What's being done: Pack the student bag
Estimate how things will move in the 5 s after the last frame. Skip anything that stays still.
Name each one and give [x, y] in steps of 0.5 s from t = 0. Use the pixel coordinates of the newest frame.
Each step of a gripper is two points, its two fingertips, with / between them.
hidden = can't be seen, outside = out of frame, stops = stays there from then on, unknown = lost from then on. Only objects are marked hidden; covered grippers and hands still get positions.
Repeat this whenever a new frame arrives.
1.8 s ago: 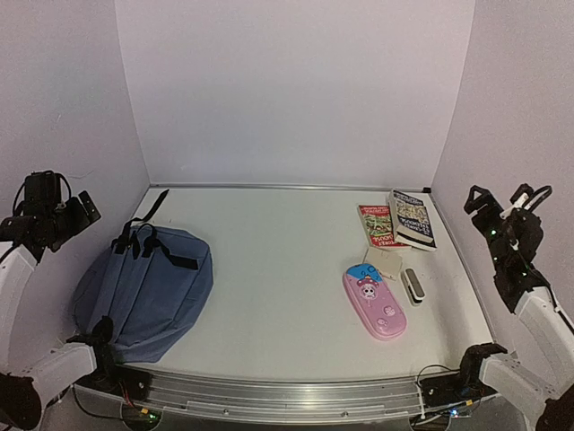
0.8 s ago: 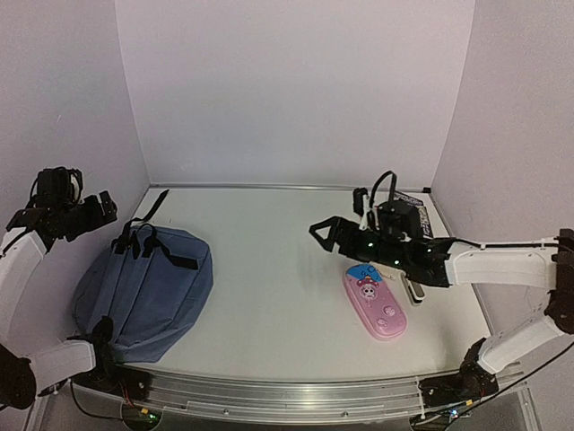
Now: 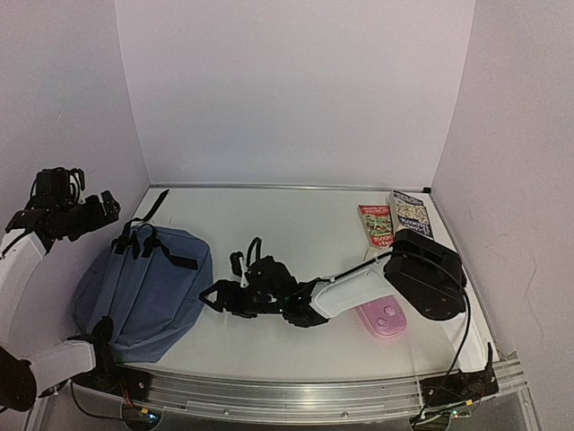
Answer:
blue backpack: [145, 292] [145, 292] [148, 292] [216, 264] [259, 246] [274, 240] [274, 240] [270, 239] [255, 208] [255, 228] [247, 263]
robot's left gripper: [88, 221]/[118, 207] [94, 220]/[123, 206] [101, 220]/[129, 206] [108, 221]/[135, 208] [112, 222]/[138, 208] [129, 222]/[150, 208] [131, 227]/[152, 212] [133, 227]/[154, 212] [126, 207]/[144, 186] [114, 211]/[137, 194] [122, 220]/[145, 206]
robot's right gripper: [201, 298]/[219, 303] [192, 300]/[206, 306] [196, 300]/[197, 300] [262, 272]/[262, 272] [296, 250]/[320, 258] [234, 241]/[270, 227] [225, 282]/[253, 261] [237, 274]/[240, 272] [232, 207]/[232, 207] [287, 153]/[287, 153] [324, 239]/[324, 239]

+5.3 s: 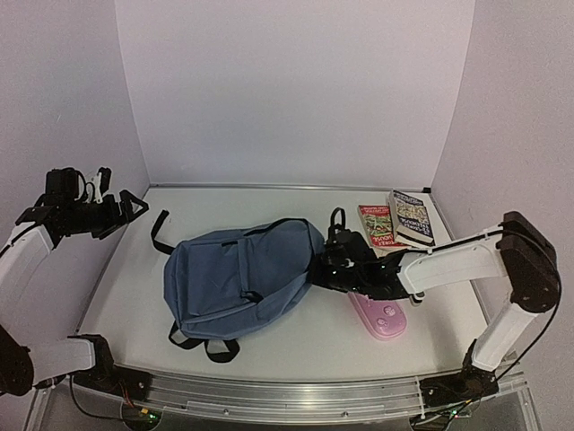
blue backpack: [239, 278] [227, 280] [225, 280] [225, 280] [227, 286] [230, 291] [232, 287] [237, 283] stops
robot's left gripper: [124, 220]/[147, 207] [126, 224]/[148, 211] [127, 237]/[149, 217] [138, 278]/[161, 255] [148, 294]/[165, 276] [164, 279]/[166, 277] [185, 248]/[194, 239] [155, 238]/[179, 218] [152, 285]/[177, 263] [155, 296]/[173, 279] [159, 294]/[171, 282]
robot's right gripper: [308, 270]/[308, 270] [303, 255]/[328, 263] [295, 257]/[316, 262] [296, 261]/[299, 262] [302, 277]/[302, 277] [293, 295]/[293, 295] [278, 320]/[294, 325] [282, 263]/[309, 266] [226, 290]/[242, 286] [211, 307]/[221, 304] [213, 312]/[220, 309]

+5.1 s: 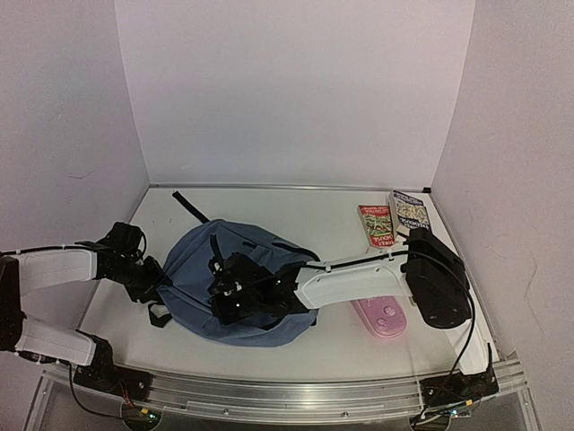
blue backpack: [238, 283] [238, 283] [238, 283] [239, 282] [239, 278] [237, 273] [233, 269] [234, 268] [236, 268] stops
robot's left gripper: [159, 293]/[171, 282] [160, 292]/[169, 283] [160, 292]/[169, 283] [162, 289]/[166, 286] [164, 281]/[166, 280] [161, 275]/[162, 274] [160, 274]/[160, 273] [156, 273]/[161, 269] [161, 223]/[187, 212] [235, 259]/[255, 265] [265, 278]/[278, 284]
robot's right gripper: [214, 312]/[219, 310] [215, 309]/[217, 309] [216, 312]/[220, 311] [221, 310]/[221, 310] [235, 305]/[235, 305] [249, 303]/[249, 303] [272, 295]/[272, 295] [287, 281]/[287, 281] [286, 276]/[286, 276] stops

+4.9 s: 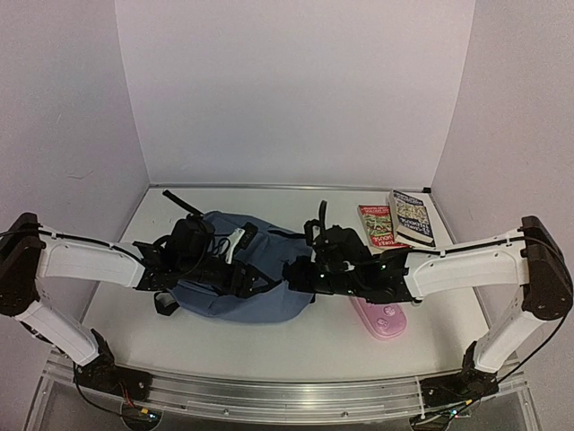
blue backpack: [239, 270] [239, 270] [239, 270] [239, 270] [239, 272] [238, 274] [236, 277] [235, 278] [234, 279] stops
robot's left gripper: [258, 276]/[273, 284] [273, 277]/[283, 282] [277, 282]/[281, 283] [278, 283]/[279, 283] [274, 287]/[274, 288] [255, 298]/[256, 299] [239, 304]/[250, 307] [270, 277]/[292, 282] [290, 291]/[308, 297] [297, 296]/[298, 297] [295, 307]/[295, 308]
robot's right gripper: [285, 273]/[285, 273] [285, 272]/[285, 272] [285, 271]/[285, 271] [287, 270]/[287, 270] [300, 266]/[300, 266] [308, 262]/[308, 262] [311, 267]/[311, 267] [312, 274]/[312, 274] [312, 273]/[312, 273] [313, 274]/[313, 274] [319, 275]/[319, 275]

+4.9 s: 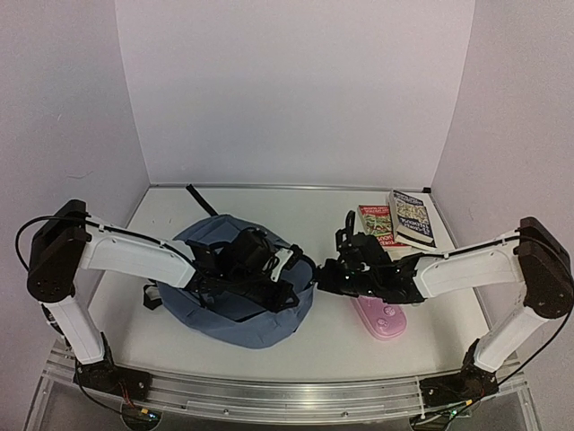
blue backpack: [235, 282] [235, 287] [229, 291] [220, 295] [216, 296] [214, 297] [214, 297] [213, 298] [209, 303] [206, 303] [203, 303]
robot's left gripper: [296, 304]/[297, 304] [290, 317]/[290, 317] [277, 332]/[278, 332] [267, 334]/[268, 335] [259, 330]/[266, 333] [269, 290]/[293, 296] [272, 299]/[290, 305] [272, 307]/[273, 307] [267, 313]/[267, 313] [265, 308]/[266, 308] [243, 275]/[244, 275]
robot's right gripper: [317, 276]/[317, 276] [320, 275]/[320, 275] [306, 266]/[306, 266] [288, 265]/[288, 265] [280, 265]/[280, 265] [284, 265]/[284, 265] [287, 263]/[287, 263] [286, 264]/[286, 264] [273, 267]/[273, 267] [266, 264]/[266, 264] [265, 241]/[277, 244]

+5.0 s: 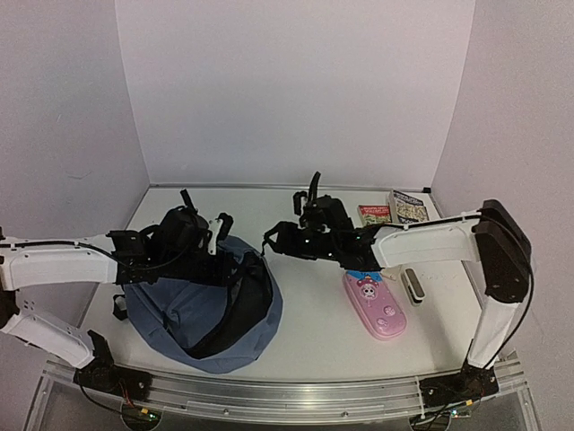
blue backpack: [203, 303] [199, 297] [195, 291] [204, 297] [208, 296] stops
robot's left gripper: [242, 272]/[242, 272] [219, 241]/[219, 241] [219, 238]/[219, 238] [244, 258]/[244, 258] [247, 257]/[266, 251] [233, 243]/[257, 239] [246, 257]/[263, 253] [252, 253]/[263, 249] [259, 256]/[264, 254] [260, 255]/[260, 255] [245, 249]/[246, 249]
robot's right gripper: [266, 237]/[280, 241] [276, 247]/[300, 256] [251, 290]/[274, 296] [274, 290]/[274, 290] [291, 259]/[314, 268] [274, 279]/[292, 285] [278, 284]/[281, 285] [279, 285]/[280, 285] stops

